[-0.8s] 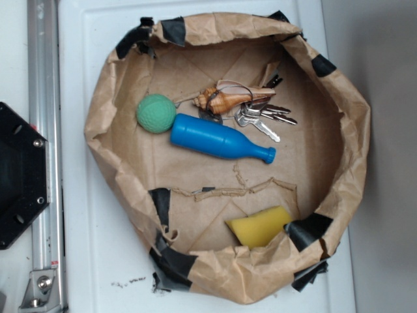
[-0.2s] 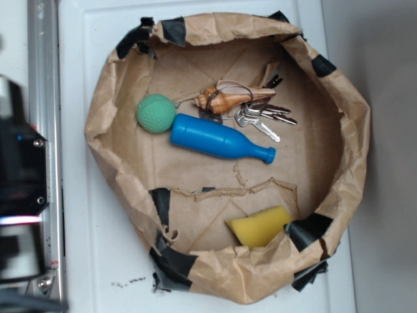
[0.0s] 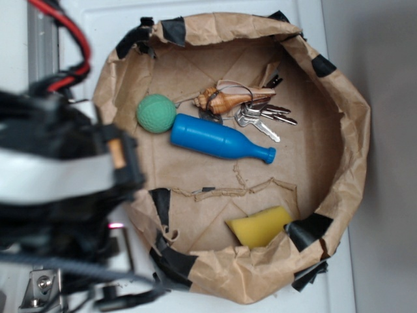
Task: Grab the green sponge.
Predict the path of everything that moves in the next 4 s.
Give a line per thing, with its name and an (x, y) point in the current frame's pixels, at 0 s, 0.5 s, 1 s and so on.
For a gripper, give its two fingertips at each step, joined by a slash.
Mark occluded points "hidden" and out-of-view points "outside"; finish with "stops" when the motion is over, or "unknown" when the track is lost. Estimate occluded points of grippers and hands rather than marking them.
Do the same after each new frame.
yellow-green sponge: (259, 228) (259, 228) (262, 226) (249, 233) (235, 241) (236, 240) (237, 237) hidden hidden
blue plastic bottle: (219, 139) (219, 139) (215, 146) (209, 152) (207, 153) hidden hidden hidden hidden
black robot gripper: (108, 225)/(91, 124) (212, 176)/(219, 102) (262, 168)/(273, 117) (253, 179)/(270, 134) (228, 187)/(252, 142) (226, 200)/(259, 167) (225, 223)/(274, 205) (229, 217)/(272, 202) (223, 181)/(264, 168)

